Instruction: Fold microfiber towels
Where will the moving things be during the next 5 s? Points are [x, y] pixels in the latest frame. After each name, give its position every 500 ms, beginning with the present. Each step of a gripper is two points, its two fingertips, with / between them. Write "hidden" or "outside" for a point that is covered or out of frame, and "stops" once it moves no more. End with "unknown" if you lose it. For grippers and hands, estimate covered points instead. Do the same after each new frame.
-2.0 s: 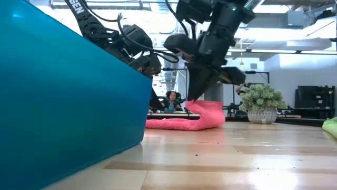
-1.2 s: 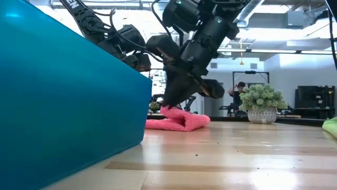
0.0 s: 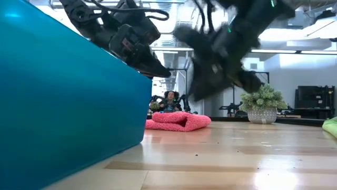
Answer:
pink microfiber towel: [166, 122] [166, 123] [166, 123] [166, 123] [166, 123] [164, 123] [161, 123] stops
robot's left gripper: [170, 77]/[170, 77] [172, 107]/[172, 107] [160, 129]/[160, 129] [159, 130]/[159, 130] [159, 125]/[159, 125] [152, 93]/[152, 93] [109, 111]/[109, 111] [98, 118]/[105, 112] [94, 128]/[101, 124] [95, 128]/[96, 127] [102, 122]/[102, 122]
robot's right gripper: [186, 98]/[194, 102] [185, 121]/[191, 123] [181, 99]/[188, 102] [188, 115]/[194, 116] [188, 99]/[194, 100] [177, 118]/[182, 119] [169, 93]/[174, 96] [172, 82]/[178, 86] [174, 86]/[181, 90] [171, 83]/[177, 88] [151, 111]/[152, 112]

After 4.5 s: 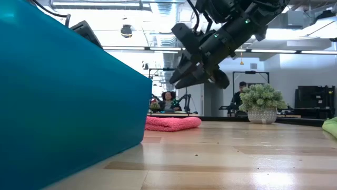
pink microfiber towel: [160, 123] [160, 123] [160, 122] [160, 122] [164, 117] [171, 117] [175, 120] stops
robot's left gripper: [95, 128]/[96, 127] [102, 122]/[102, 122] [104, 118]/[104, 118] [122, 94]/[122, 94] [146, 92]/[146, 92] [176, 100]/[176, 100] [186, 100]/[187, 98] [180, 91]/[184, 86] [151, 45]/[154, 38] [140, 47]/[143, 41] [133, 37]/[135, 31]
robot's right gripper: [171, 83]/[177, 88] [151, 111]/[152, 112] [153, 121]/[154, 122] [174, 80]/[175, 80] [190, 91]/[191, 91] [209, 96]/[210, 97] [209, 95]/[212, 96] [210, 96]/[214, 99] [181, 86]/[181, 86] [196, 118]/[199, 120] [201, 85]/[212, 94]

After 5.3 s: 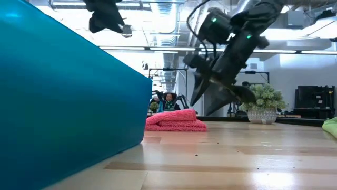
pink microfiber towel: [175, 121] [176, 120] [168, 106] [126, 40] [100, 12] [91, 14] [89, 15] [97, 23] [92, 27] [82, 29] [72, 35]
robot's left gripper: [122, 34]/[124, 28] [113, 30]/[115, 25] [104, 32]/[106, 27] [87, 29]/[89, 24] [74, 18]/[75, 11] [67, 12]/[68, 3] [67, 12]/[68, 4] [68, 13]/[68, 4] stops
robot's right gripper: [191, 105]/[207, 115] [180, 123]/[193, 128] [173, 100]/[173, 100] [131, 22]/[131, 22] outside outside outside outside outside outside outside/[29, 0]

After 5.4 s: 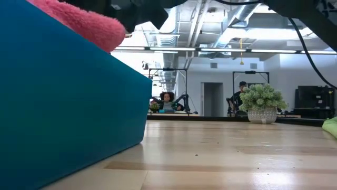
pink microfiber towel: [63, 40] [58, 43] [55, 45] hidden [61, 66] stops
robot's left gripper: [70, 15]/[70, 8] [70, 15]/[71, 8] [78, 20]/[77, 12] [85, 18]/[85, 17] [100, 39]/[103, 36] [90, 94]/[100, 93] [84, 106]/[95, 107] [80, 110]/[91, 110] [81, 111]/[89, 111] [83, 110]/[91, 110] [74, 103]/[82, 104]
robot's right gripper: [32, 17]/[35, 32] outside/[23, 11] outside [84, 55]/[88, 68] outside outside outside outside outside outside outside

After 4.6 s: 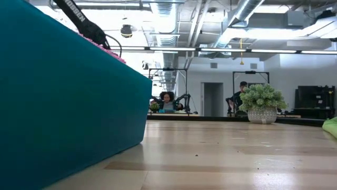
green microfiber towel: hidden hidden hidden hidden [122, 95] [122, 78] [123, 72] [124, 70] [126, 69] [132, 68] [157, 72]
robot's left gripper: [78, 106]/[85, 108] [68, 103]/[78, 104] [46, 119]/[55, 122] [49, 126]/[52, 128] [119, 65]/[119, 65] [128, 29]/[128, 29] [126, 22]/[126, 22] [125, 21]/[125, 21] [125, 20]/[125, 20] [128, 13]/[128, 13] [130, 14]/[130, 13]
robot's right gripper: outside outside outside outside [182, 6]/[184, 11] [161, 40]/[164, 44] [139, 70]/[142, 74] [133, 106]/[140, 109] [128, 102]/[133, 103] [150, 84]/[150, 84] [194, 28]/[194, 28]

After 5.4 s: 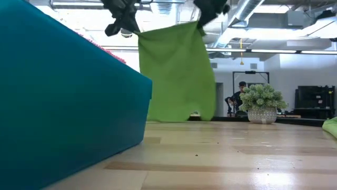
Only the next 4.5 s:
green microfiber towel: [177, 75] [174, 77] [170, 79] [167, 81] [167, 85] [172, 91] [178, 98] [183, 106] [184, 109] [185, 111]
robot's left gripper: [138, 35]/[138, 35] [140, 35]/[140, 35] [142, 36]/[142, 36] [135, 44]/[135, 44] [119, 51]/[119, 51] [95, 69]/[95, 69] [99, 67]/[99, 67] [123, 88]/[123, 88] [130, 96]/[130, 96] [130, 96]/[130, 96]
robot's right gripper: [198, 31]/[198, 31] [202, 36]/[202, 36] [198, 32]/[199, 31] [196, 47]/[196, 47] [195, 53]/[195, 53] [193, 40]/[193, 40] [211, 55]/[211, 55] [223, 89]/[223, 89] [220, 93]/[220, 93] [222, 99]/[222, 99]

